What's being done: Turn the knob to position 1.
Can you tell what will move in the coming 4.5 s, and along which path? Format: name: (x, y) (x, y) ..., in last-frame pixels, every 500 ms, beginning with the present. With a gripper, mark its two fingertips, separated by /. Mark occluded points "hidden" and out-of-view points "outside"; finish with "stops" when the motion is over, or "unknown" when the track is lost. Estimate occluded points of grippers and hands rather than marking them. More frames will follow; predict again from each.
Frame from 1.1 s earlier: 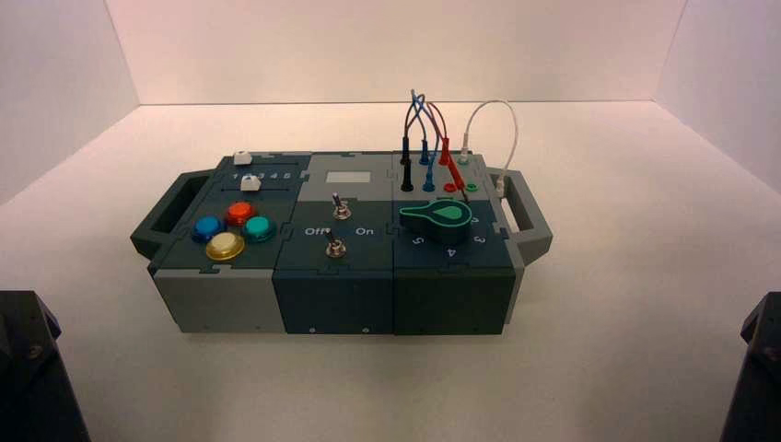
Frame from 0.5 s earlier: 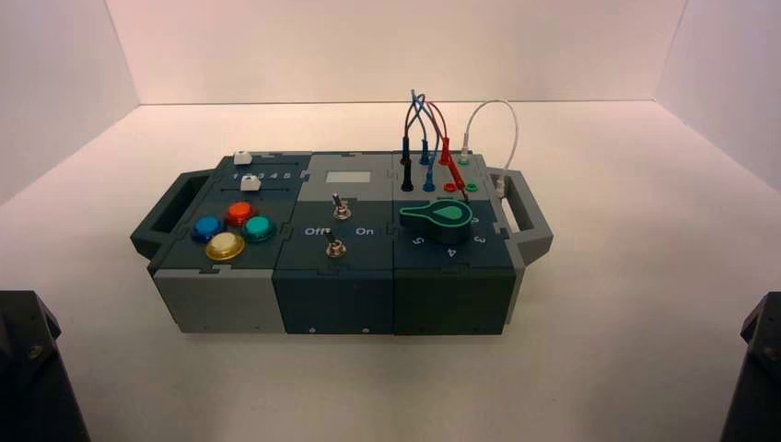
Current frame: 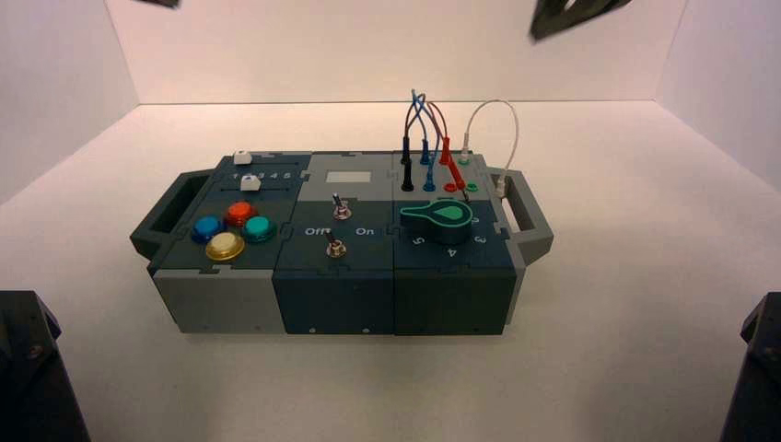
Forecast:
left gripper: (174, 7)/(178, 2) (189, 59)/(195, 50) (217, 63)/(226, 55) (228, 62)/(237, 54) stops
right gripper: (536, 40)/(531, 34) (478, 151)/(472, 145) (436, 199)/(430, 192) (420, 229)/(415, 221) (416, 233)/(411, 225) (412, 225)/(407, 218) (421, 219)/(416, 211) (432, 193)/(426, 186) (442, 161)/(436, 155) (448, 143)/(442, 137)

